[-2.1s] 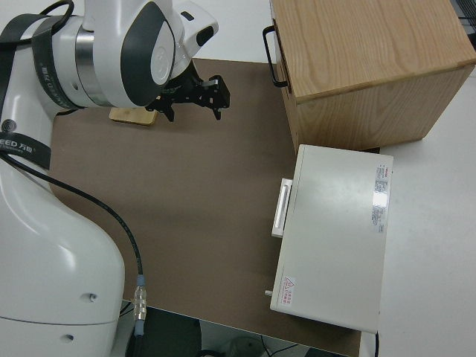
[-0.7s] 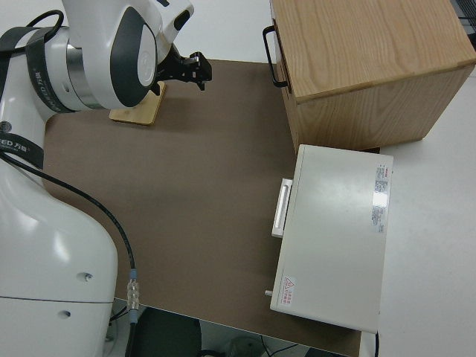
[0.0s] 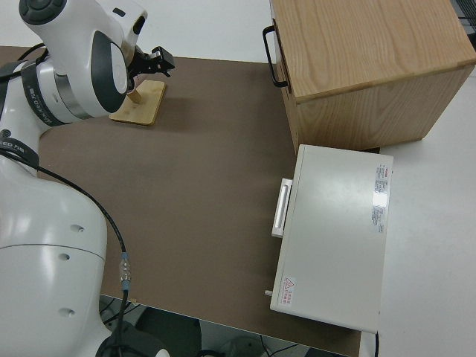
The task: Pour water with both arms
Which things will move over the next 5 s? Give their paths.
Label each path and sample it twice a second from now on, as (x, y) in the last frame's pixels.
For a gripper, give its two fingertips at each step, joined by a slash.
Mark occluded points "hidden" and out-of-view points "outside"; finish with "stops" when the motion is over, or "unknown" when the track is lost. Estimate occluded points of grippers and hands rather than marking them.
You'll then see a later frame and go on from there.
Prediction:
robot's right gripper: (167, 74)/(132, 85) (154, 65)/(126, 84) (146, 62)/(122, 85) (142, 63)/(121, 86) (139, 61)/(120, 85) (141, 63)/(125, 84) (141, 65)/(130, 80) (136, 67)/(128, 78) (136, 69)/(131, 75) (137, 69)/(134, 73) (137, 68)/(135, 70)

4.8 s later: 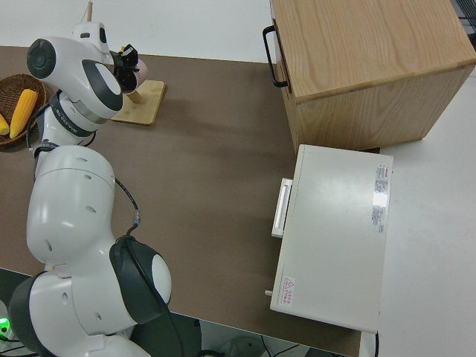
pink mug: (131, 75) (131, 75) (131, 75) (132, 75) (134, 74) (138, 73) (149, 75) (161, 77) (162, 86) (150, 107) (122, 122)
robot's right gripper: (137, 69)/(135, 71) (137, 67)/(136, 69) (137, 67)/(136, 69) (137, 66)/(136, 68) (139, 66)/(138, 67) (143, 64)/(142, 65) (152, 66)/(150, 67) (168, 68)/(167, 69) (181, 71)/(180, 73) (179, 101)/(177, 102) (133, 124)/(131, 124)

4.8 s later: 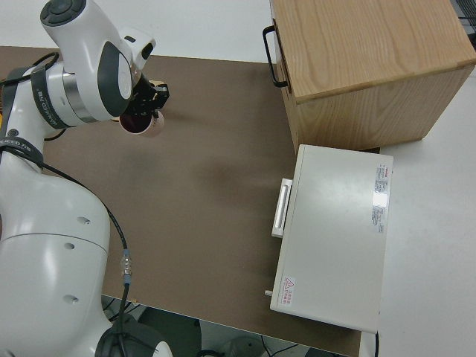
pink mug: (142, 119) (93, 127) (58, 136) (46, 144) (42, 149) (44, 153) (47, 157) (47, 158) (47, 158) hidden hidden
robot's right gripper: (156, 116)/(154, 116) (108, 128)/(106, 128) (72, 139)/(70, 139) (49, 150)/(47, 150) (55, 157)/(54, 157) (58, 166)/(57, 165) (68, 167)/(49, 163) (70, 161)/(42, 155) (82, 149)/(53, 146) (143, 111)/(111, 118) (198, 110)/(163, 117)

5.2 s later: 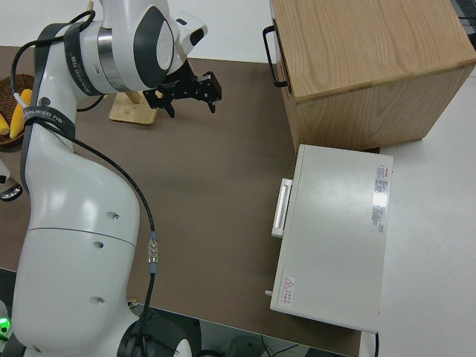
robot's left gripper: (0, 181)/outside (9, 184)/outside (17, 181)/(5, 174) (17, 181)/(4, 174) (17, 181)/(5, 173) (14, 181)/(2, 174) (12, 181)/outside (9, 181)/outside stops
robot's right gripper: (213, 110)/(176, 115) (228, 123)/(189, 125) (227, 123)/(188, 125) (221, 105)/(180, 109) stops

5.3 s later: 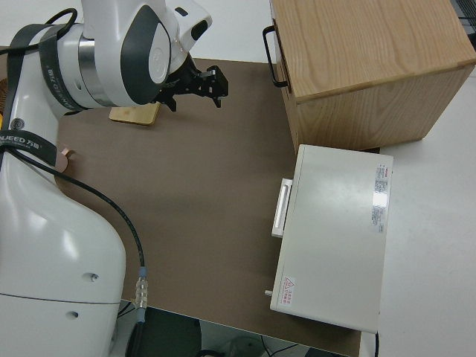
robot's left gripper: (5, 179)/outside (4, 175)/outside (9, 178)/outside outside outside outside outside outside outside outside outside

